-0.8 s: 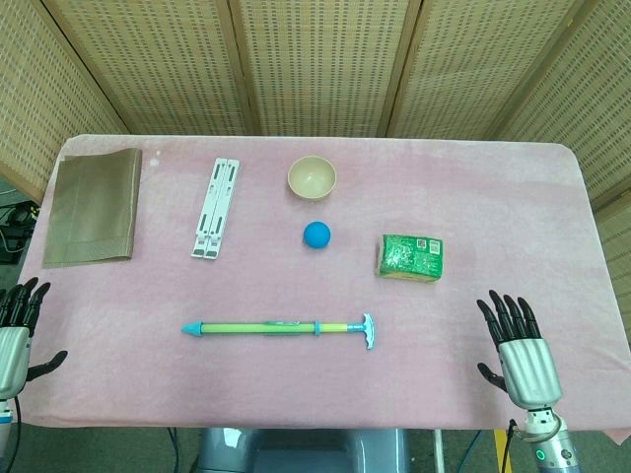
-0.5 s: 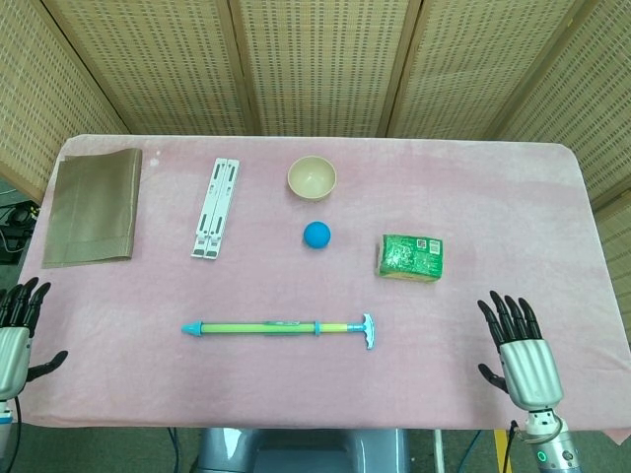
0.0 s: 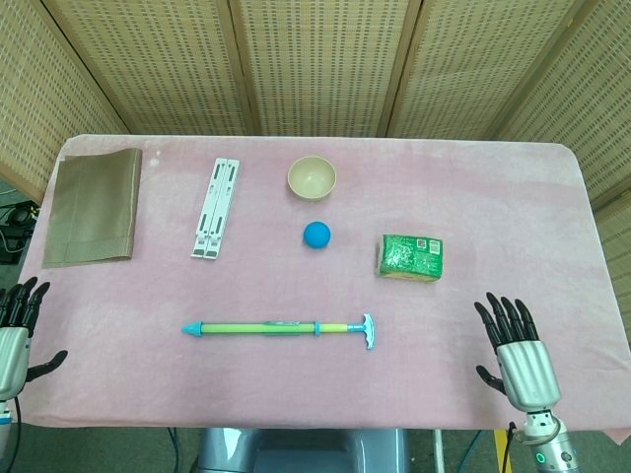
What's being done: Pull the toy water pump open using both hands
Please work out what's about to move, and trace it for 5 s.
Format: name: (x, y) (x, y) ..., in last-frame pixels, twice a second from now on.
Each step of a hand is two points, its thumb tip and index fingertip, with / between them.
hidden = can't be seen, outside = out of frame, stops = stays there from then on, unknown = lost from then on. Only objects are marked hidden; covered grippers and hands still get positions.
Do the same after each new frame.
green and blue toy water pump: (279, 328) (279, 328) (279, 328) (279, 328) (279, 328) (279, 334) (279, 342) (286, 329) (290, 321) (292, 313) (292, 311)
left robot hand: (65, 353)/(47, 284) (64, 352)/(45, 283) (64, 351)/(44, 281) (65, 351)/(44, 281) (66, 351)/(47, 281) (68, 352)/(49, 282) (70, 352)/(53, 283) (77, 353)/(62, 284) (106, 339)/(100, 291) (136, 334)/(136, 298) (170, 340)/(170, 307)
right robot hand: (477, 368)/(475, 304) (456, 358)/(448, 304) (384, 351)/(377, 318) (350, 342)/(344, 319) (350, 337)/(344, 316) (354, 336)/(349, 316) (357, 334)/(352, 314) (364, 312)/(359, 291) (364, 299)/(360, 277) (364, 291)/(360, 268) (364, 290)/(361, 267)

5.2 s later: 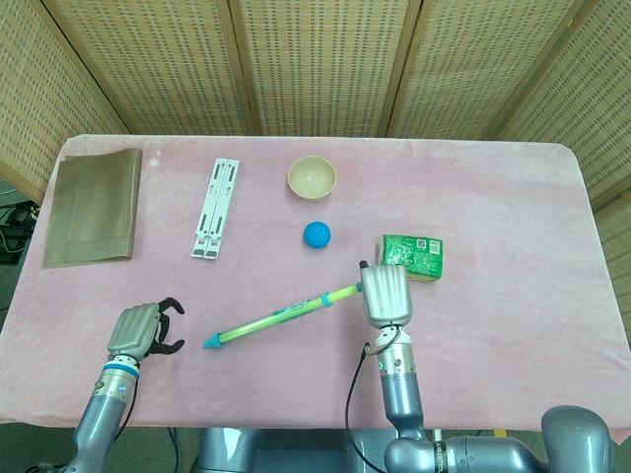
green and blue toy water pump: (293, 312) (292, 314) (292, 314) (291, 308) (286, 300) (289, 294) (295, 291) (299, 290) (312, 304) (315, 308) (315, 308)
left robot hand: (183, 342)/(183, 312) (210, 349)/(213, 321) (217, 350)/(221, 331) (210, 339)/(215, 322) (172, 329)/(177, 311) (149, 327)/(155, 309) (147, 329)/(153, 311) (148, 328)/(154, 311) (145, 338)/(144, 283) (131, 344)/(124, 277) (114, 343)/(104, 277)
right robot hand: (366, 291)/(363, 268) (365, 295)/(362, 271) (366, 296)/(363, 272) (372, 294)/(369, 270) (398, 286)/(396, 262) (428, 277)/(427, 252) (443, 272)/(442, 247) (451, 269)/(450, 244) (468, 274)/(471, 240) (471, 294)/(476, 242) (460, 316)/(465, 246)

